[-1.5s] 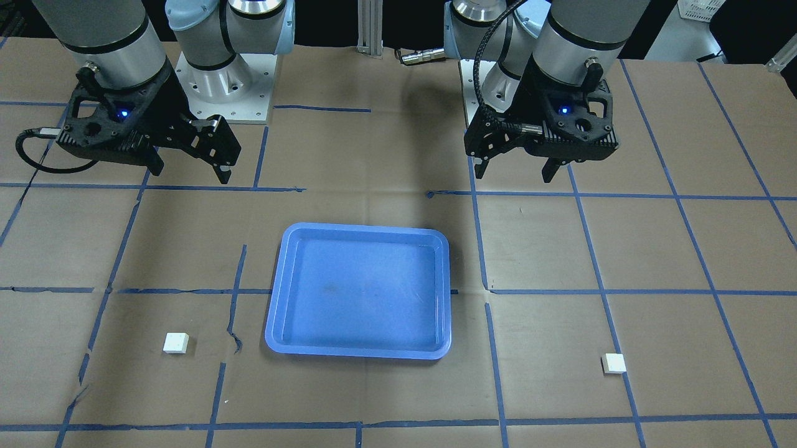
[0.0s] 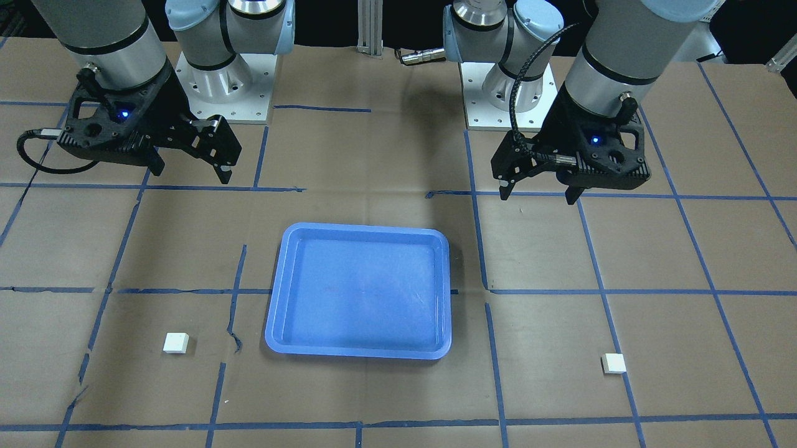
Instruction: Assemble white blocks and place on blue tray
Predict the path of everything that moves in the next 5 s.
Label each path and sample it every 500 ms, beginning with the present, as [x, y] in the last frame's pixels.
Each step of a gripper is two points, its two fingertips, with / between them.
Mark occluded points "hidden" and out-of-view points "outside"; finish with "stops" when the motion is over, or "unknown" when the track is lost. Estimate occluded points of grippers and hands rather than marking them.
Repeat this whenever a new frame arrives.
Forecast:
robot's left gripper: [564, 200]/[504, 196] [570, 235]/[510, 221] [573, 272]/[517, 253] [588, 310]/[539, 283] [619, 340]/[584, 298] [632, 361]/[617, 314] [625, 371]/[616, 325] [623, 375]/[613, 329] [620, 381]/[610, 336] [616, 377]/[609, 344] [618, 371]/[614, 353]
robot's right gripper: [226, 179]/[164, 172] [229, 180]/[167, 173] [229, 179]/[166, 179] [228, 171]/[165, 192] [215, 168]/[168, 210] [156, 181]/[129, 233] [114, 217]/[102, 271] [127, 257]/[121, 310] [153, 291]/[142, 343] [163, 314]/[148, 364] [177, 319]/[163, 366]

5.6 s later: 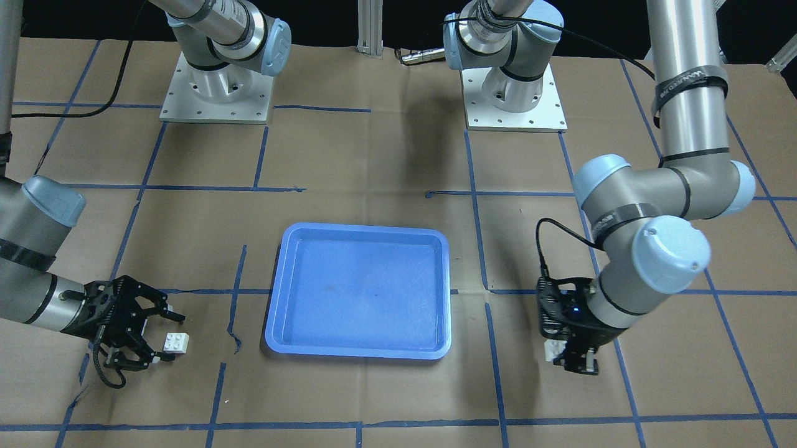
small white block: [177, 343] [177, 341] [178, 330] [179, 314] [188, 298] [227, 281] [273, 274] [325, 276] [341, 279] [349, 281] [351, 279]
small white block: [555, 351] [455, 321] [406, 302] [386, 290] [371, 281] stops
robot's left gripper: [558, 361]/[555, 343] [449, 332]/[448, 314] [387, 298]/[388, 282] [374, 287]/[375, 272] [372, 287]/[372, 269] [377, 294]/[374, 252] [417, 249]/[407, 203] [459, 195]/[432, 152] [480, 180]/[429, 155] [509, 177]/[450, 167] [531, 173]/[471, 170]
robot's right gripper: [183, 319]/[172, 360] [183, 329]/[177, 351] [177, 334]/[172, 353] [167, 325]/[162, 344] [190, 289]/[186, 307] [225, 269]/[223, 286] [280, 267]/[278, 283] [332, 269]/[329, 285] [350, 271]/[347, 287] stops

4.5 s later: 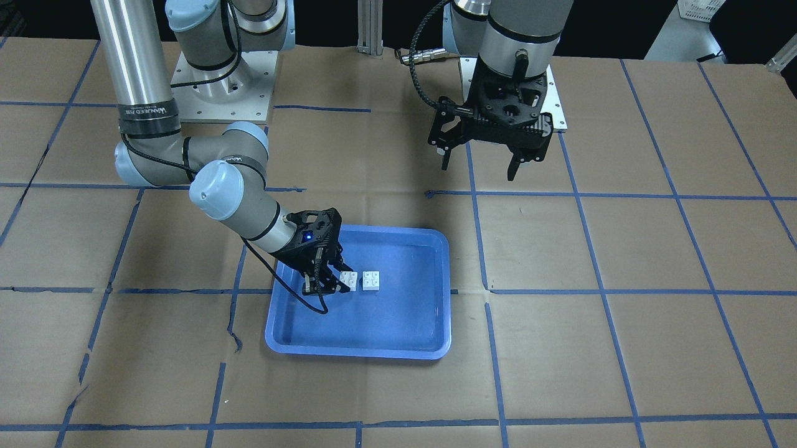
robot's left gripper: [505, 177]/[446, 167] [530, 173]/[469, 169] [545, 172]/[483, 170] [546, 172]/[485, 170] [538, 173]/[477, 169] [538, 173]/[476, 168] [552, 168]/[490, 164] stops

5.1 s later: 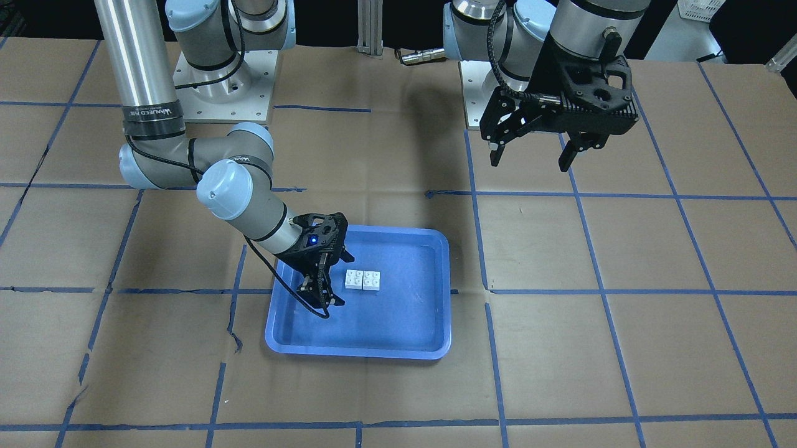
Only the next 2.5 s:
robot's right gripper: [353, 262]/[343, 302] [340, 252]/[327, 294] [309, 246]/[277, 285] [288, 237]/[237, 260] [271, 210]/[214, 223] [234, 192]/[171, 197]

